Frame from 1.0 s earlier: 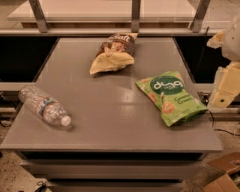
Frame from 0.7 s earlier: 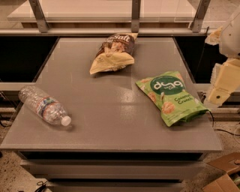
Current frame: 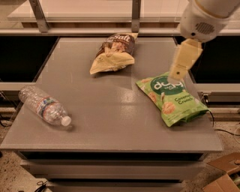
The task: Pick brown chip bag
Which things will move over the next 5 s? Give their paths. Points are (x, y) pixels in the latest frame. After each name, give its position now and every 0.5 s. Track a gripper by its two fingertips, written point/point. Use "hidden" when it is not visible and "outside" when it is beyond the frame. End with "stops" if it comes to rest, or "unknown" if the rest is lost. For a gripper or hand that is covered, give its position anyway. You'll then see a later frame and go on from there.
brown chip bag: (114, 53) (114, 53) (114, 53) (114, 53) (114, 53) (114, 53) (114, 53) (113, 54) (111, 54) (109, 52) (109, 50)
robot gripper: (173, 81)/(180, 30) (145, 68)/(160, 26) (126, 58)/(150, 25) (111, 53)/(143, 26) (98, 52)/(134, 30) (95, 55)/(132, 34) (92, 59)/(130, 40) (96, 62)/(123, 48) (101, 63)/(117, 52) (102, 59)/(113, 50) (105, 53)/(113, 46)

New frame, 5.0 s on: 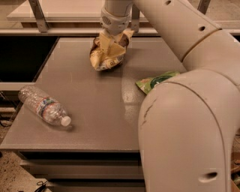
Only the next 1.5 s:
brown chip bag: (109, 50) (111, 44) (112, 39) (113, 34)
robot gripper: (105, 53)/(113, 46) (107, 45)/(115, 38) (109, 39)/(116, 33) (111, 34)/(118, 27)

